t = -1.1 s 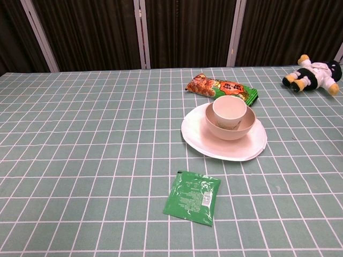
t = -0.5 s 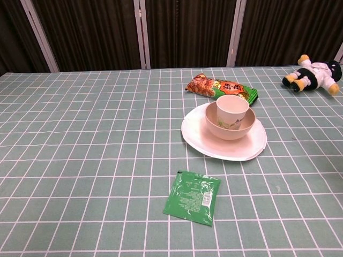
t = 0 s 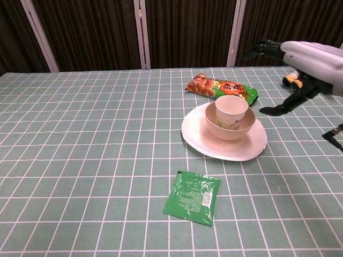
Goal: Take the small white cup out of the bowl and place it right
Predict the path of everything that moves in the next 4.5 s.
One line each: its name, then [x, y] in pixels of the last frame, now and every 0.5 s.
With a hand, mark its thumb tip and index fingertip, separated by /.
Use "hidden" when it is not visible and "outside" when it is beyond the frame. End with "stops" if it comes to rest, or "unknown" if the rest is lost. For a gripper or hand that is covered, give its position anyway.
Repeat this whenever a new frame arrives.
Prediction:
small white paper cup: [231, 114] [231, 114] [231, 114] [228, 111] [238, 91] [294, 70] [327, 97] [329, 123] [332, 123] [332, 123]
five-fingered robot hand: [260, 111]/[244, 58] [231, 119]/[219, 88] [225, 120]/[222, 106] [225, 119]/[225, 110] [242, 99]/[242, 95] [298, 78]/[299, 73] [331, 103]/[333, 97] [331, 127]/[330, 118] [337, 127]/[330, 101] [340, 126]/[331, 81]

